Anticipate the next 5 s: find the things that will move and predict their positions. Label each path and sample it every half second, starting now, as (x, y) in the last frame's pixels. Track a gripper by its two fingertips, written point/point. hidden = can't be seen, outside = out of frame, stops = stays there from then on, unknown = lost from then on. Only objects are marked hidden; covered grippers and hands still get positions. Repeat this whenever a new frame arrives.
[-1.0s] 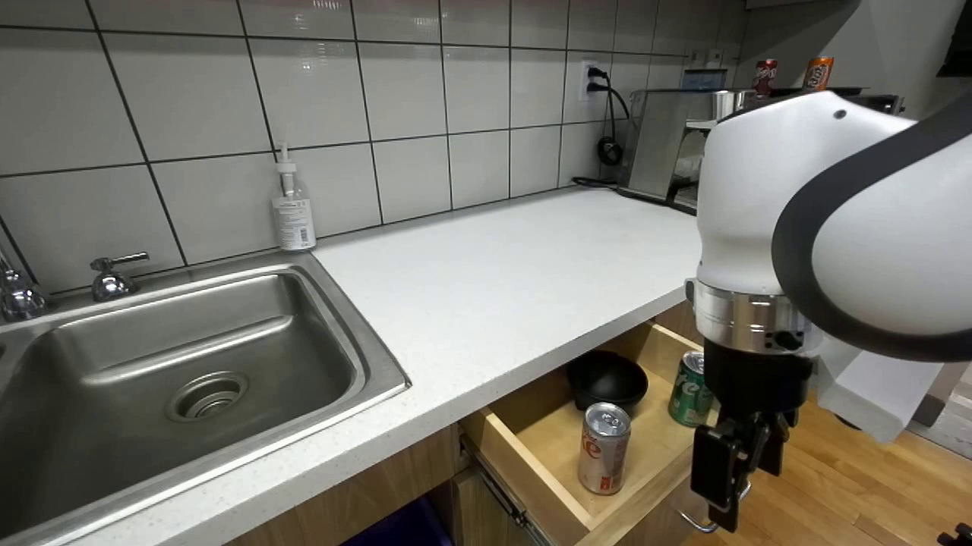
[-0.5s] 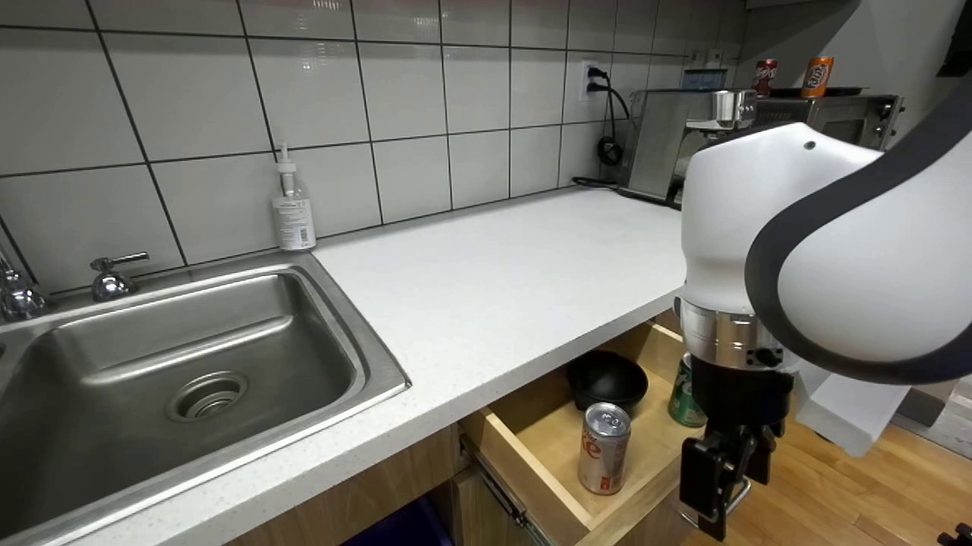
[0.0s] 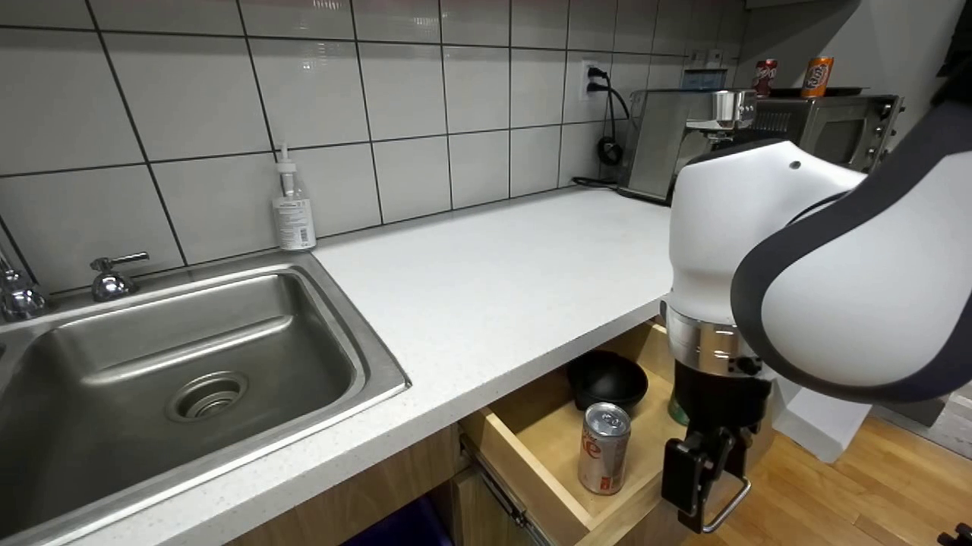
wooden drawer with metal handle: (626, 449) (619, 445) (611, 440) (603, 436) (596, 431) (589, 427) (585, 424) (582, 422) (580, 419) stops
silver soda can: (603, 449) (596, 442) (585, 433) (575, 424) (566, 416) (557, 409) (551, 405) (546, 402) (542, 399) stops
green soda can: (693, 390) (685, 384) (674, 377) (664, 370) hidden hidden hidden hidden hidden hidden hidden
black bowl: (606, 382) (600, 378) (591, 372) (583, 367) (574, 361) (567, 355) hidden hidden hidden hidden hidden
gripper: (727, 472)/(692, 523) (711, 459)/(676, 508) (694, 445)/(656, 489) (682, 433)/(643, 474) (670, 421)/(630, 459) (658, 413)/(618, 449) (646, 404)/(605, 438) (636, 398)/(596, 430) (633, 391)/(593, 422) (633, 385)/(593, 415) (631, 379)/(592, 408)

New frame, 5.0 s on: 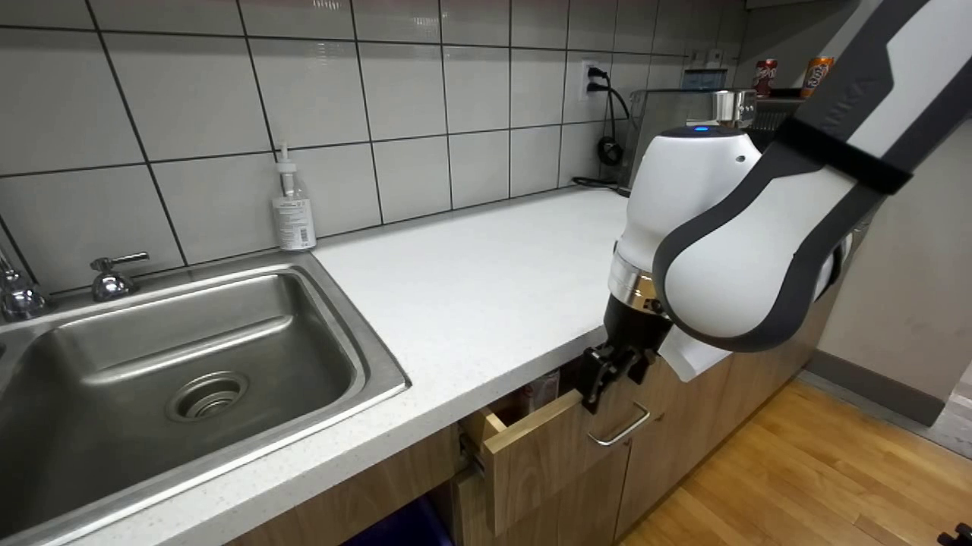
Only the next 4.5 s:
gripper: (631, 379)/(592, 408) (627, 377)/(587, 405) (626, 380)/(585, 407) (625, 385)/(583, 412) (632, 386)/(590, 414) (637, 368)/(591, 393) (644, 351)/(597, 375) (655, 326)/(608, 349) (666, 310)/(617, 332) (666, 310)/(617, 332)

